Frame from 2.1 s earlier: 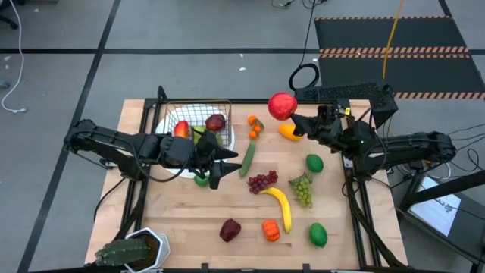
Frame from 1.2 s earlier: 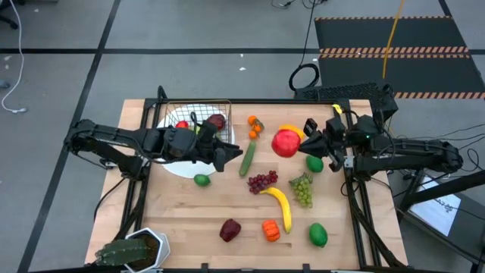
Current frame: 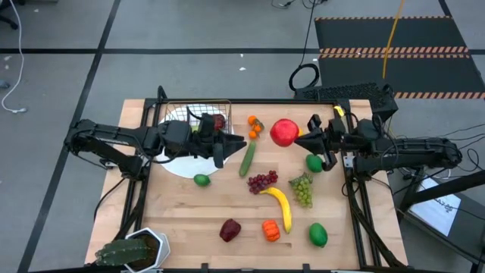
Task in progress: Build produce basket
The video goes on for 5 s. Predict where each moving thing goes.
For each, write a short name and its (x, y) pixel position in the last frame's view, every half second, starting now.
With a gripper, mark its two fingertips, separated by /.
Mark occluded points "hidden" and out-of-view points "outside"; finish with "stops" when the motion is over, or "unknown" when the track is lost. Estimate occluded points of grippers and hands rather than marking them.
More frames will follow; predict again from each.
red pomegranate: (284, 133) (281, 136) (277, 141) (274, 145) (268, 145) (266, 149) (266, 150) (266, 151) (253, 142) (228, 120) (214, 111)
robot's left gripper: (244, 138)/(247, 143) (244, 136)/(247, 145) (244, 134)/(249, 151) (251, 133)/(254, 160) (257, 134)/(262, 162) (263, 136)/(264, 162) (266, 140)/(266, 164) (266, 142)/(266, 162) (258, 136)/(258, 157) (227, 111)/(231, 130) (202, 92)/(214, 105)
robot's right gripper: (294, 140)/(294, 140) (293, 140)/(293, 140) (288, 145)/(288, 146) (292, 144)/(291, 144) (281, 145)/(281, 145) (279, 149)/(279, 150) (279, 150)/(279, 150) (280, 149)/(278, 149) (284, 139)/(275, 143) (281, 141)/(275, 140) (278, 143)/(275, 142)

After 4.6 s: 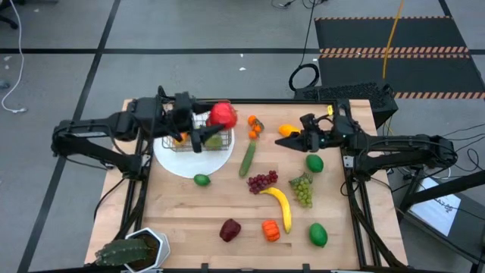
red pomegranate: (223, 116) (212, 109) (201, 102) (200, 108) (200, 114) stops
robot's left gripper: (220, 106)/(226, 124) (200, 92)/(213, 102) (194, 98)/(210, 103) (193, 110)/(208, 116) (190, 111)/(207, 117) (188, 110)/(203, 113) (200, 113)/(209, 115) (211, 137)/(215, 142) (215, 162)/(218, 168) (222, 188)/(225, 195) (204, 187)/(205, 202)
robot's right gripper: (280, 142)/(275, 142) (278, 142)/(275, 140) (278, 133)/(276, 132) (278, 133)/(275, 133) (278, 132)/(275, 133) (278, 133)/(275, 133) (277, 134)/(275, 135) (275, 148)/(274, 148) (275, 160)/(275, 159) (285, 168)/(287, 165) (290, 176)/(291, 173)

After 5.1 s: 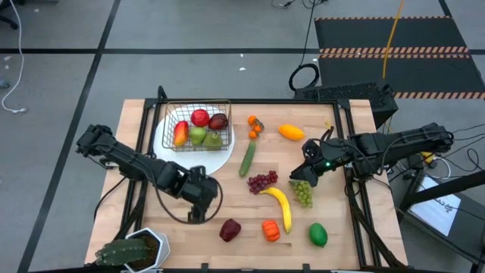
dark red apple: (230, 230) (230, 230) (230, 230) (231, 229) (236, 225) (242, 199) (233, 143) (225, 119) (219, 101) (216, 94) (214, 92)
robot's left gripper: (209, 191)/(209, 207) (225, 217)/(225, 236) (222, 225)/(231, 243) (225, 224)/(236, 239) (232, 224)/(240, 235) (240, 198)/(246, 207) (234, 142)/(238, 150) (221, 102)/(227, 119) (219, 92)/(226, 113) (213, 82)/(223, 104) (216, 86)/(221, 100)
robot's right gripper: (290, 177)/(291, 174) (291, 180)/(292, 176) (297, 190)/(297, 186) (297, 191)/(298, 187) (301, 197)/(301, 193) (305, 198)/(304, 193) (303, 193)/(302, 189) (295, 174)/(295, 168) (291, 161)/(292, 156) (289, 155)/(291, 151) (289, 150)/(291, 146)

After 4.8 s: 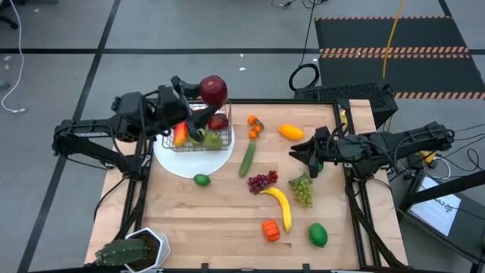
dark red apple: (214, 91) (215, 93) (216, 94) (209, 103) (198, 117) (186, 131) (184, 136) (183, 137) stops
robot's left gripper: (215, 84)/(222, 102) (216, 86)/(219, 93) (217, 88)/(219, 88) (203, 102)/(215, 108) (185, 115)/(196, 122) (178, 125)/(189, 133) (170, 124)/(184, 133) (191, 130)/(200, 133) (207, 159)/(210, 162) (204, 156)/(207, 160) (190, 141)/(192, 146)
robot's right gripper: (289, 153)/(291, 148) (289, 150)/(291, 145) (289, 150)/(291, 145) (289, 151)/(291, 146) (290, 146)/(292, 141) (289, 148)/(292, 146) (290, 160)/(292, 157) (294, 172)/(297, 171) (296, 176)/(299, 174) (290, 154)/(294, 149) (285, 135)/(290, 128)

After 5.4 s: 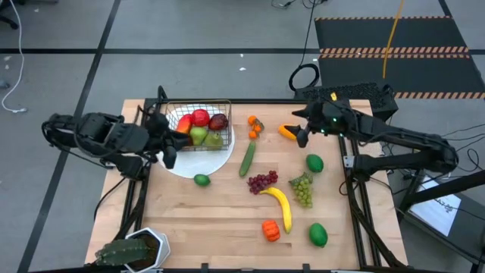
yellow mango: (291, 132) (291, 132) (291, 132) (289, 133) (289, 132) (287, 131) (287, 127) (288, 125) (281, 136) (273, 148) (270, 149)
robot's left gripper: (189, 136)/(192, 140) (199, 136)/(202, 140) (201, 135)/(205, 139) (203, 133)/(206, 137) (205, 142)/(208, 146) (208, 135)/(211, 139) (206, 122)/(210, 126) (207, 120)/(210, 124) (210, 129)/(213, 132) (210, 144)/(213, 148) (211, 146)/(213, 150)
robot's right gripper: (284, 126)/(292, 114) (287, 132)/(293, 116) (292, 142)/(298, 128) (289, 142)/(296, 129) (286, 142)/(293, 132) (286, 140)/(290, 133) (281, 135)/(283, 131) (289, 130)/(287, 125) (284, 124)/(285, 117) (272, 152)/(272, 142) (269, 173)/(268, 158)

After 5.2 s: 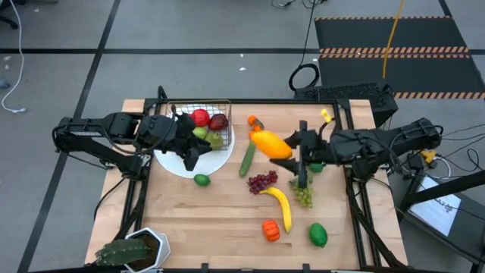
yellow mango: (271, 145) (283, 122) (295, 100) (292, 110) (285, 128) (283, 138) (284, 143) (285, 149) (286, 140) (286, 124) (278, 118)
robot's left gripper: (211, 144)/(213, 149) (214, 136)/(217, 140) (217, 125)/(220, 129) (217, 125)/(220, 128) (218, 125)/(221, 127) (218, 127)/(221, 129) (226, 129)/(228, 132) (242, 136)/(244, 141) (244, 133)/(248, 149) (248, 128)/(248, 144) (248, 123)/(246, 142)
robot's right gripper: (270, 159)/(271, 146) (288, 117)/(290, 115) (290, 105)/(290, 107) (286, 120)/(289, 111) (281, 133)/(284, 118) (280, 154)/(280, 141) (281, 166)/(281, 151) (282, 167)/(282, 155) (283, 148)/(284, 138) (279, 137)/(281, 129) (268, 130)/(270, 122)

